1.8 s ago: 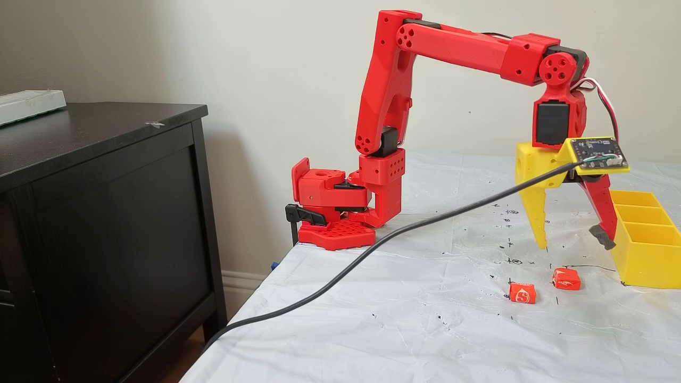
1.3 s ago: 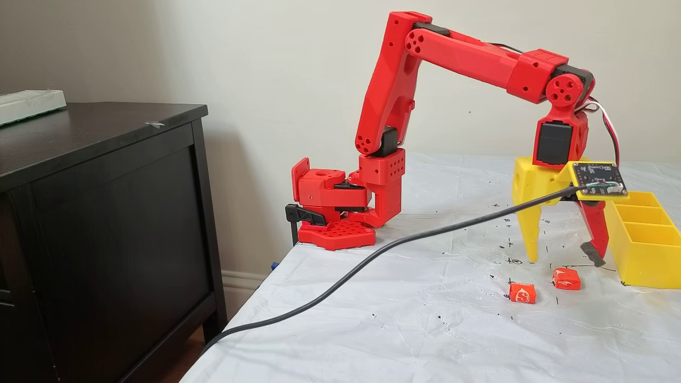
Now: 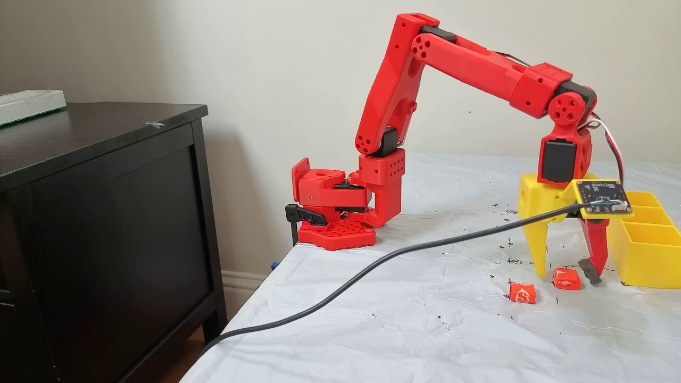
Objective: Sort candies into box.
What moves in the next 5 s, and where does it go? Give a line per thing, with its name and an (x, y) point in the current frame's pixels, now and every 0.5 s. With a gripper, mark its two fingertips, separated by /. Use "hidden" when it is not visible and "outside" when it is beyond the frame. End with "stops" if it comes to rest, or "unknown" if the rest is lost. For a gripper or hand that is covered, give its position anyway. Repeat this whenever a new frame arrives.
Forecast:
red wrapped candy: (566, 279) (566, 279) (566, 279) (556, 268) (592, 200) (631, 174) (638, 191) hidden hidden hidden hidden
yellow and red gripper: (543, 279)/(597, 283) (549, 282)/(600, 285) (546, 283)/(598, 286) (542, 272)/(571, 275) (581, 207)/(607, 203) (622, 184)/(648, 174) (628, 201)/(654, 190) (623, 210)/(661, 191) (623, 213)/(680, 179) (614, 198)/(621, 194) (549, 230)/(558, 228)

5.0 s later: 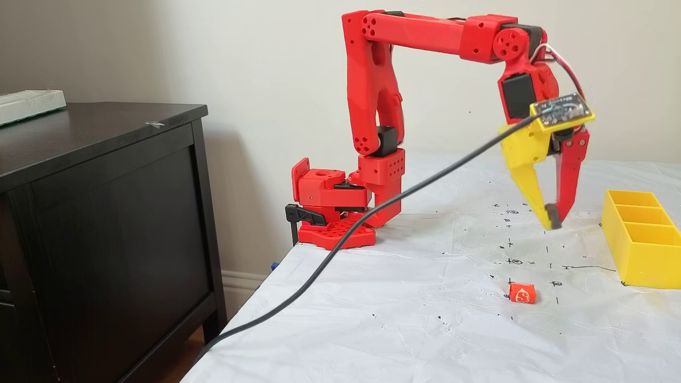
red wrapped candy: (522, 293) (522, 293) (522, 293) (522, 293) (522, 293) (522, 293) (522, 293) (522, 293) (522, 293) (548, 264) (610, 191)
yellow and red gripper: (549, 230)/(558, 228) (503, 256)/(513, 255) (494, 276)/(526, 279) (495, 278)/(564, 277) (501, 287)/(563, 286) (501, 294)/(561, 295) (500, 297)/(561, 297) (502, 298)/(562, 298) (506, 298)/(548, 299) (534, 270)/(563, 269) (598, 199)/(627, 191)

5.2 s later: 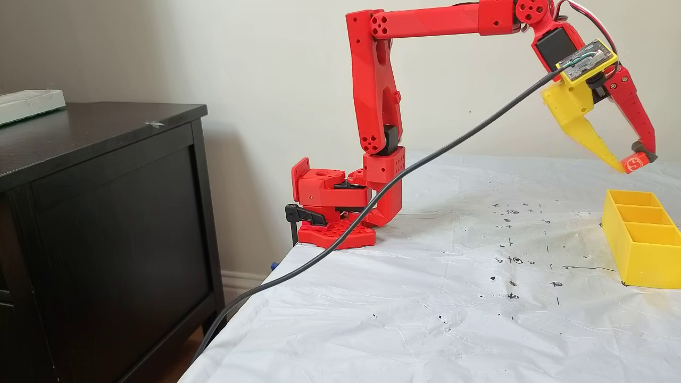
red wrapped candy: (635, 162) (657, 191) (663, 202) (658, 214) (660, 230) hidden hidden hidden hidden hidden hidden
yellow and red gripper: (624, 171)/(652, 160) (647, 200)/(676, 189) (652, 211)/(679, 200) (648, 221)/(676, 212) (647, 225)/(678, 209) (649, 224)/(680, 187) (610, 215)/(633, 182) (544, 199)/(554, 190) (479, 213)/(486, 209) (466, 221)/(472, 217) (466, 226)/(472, 221)

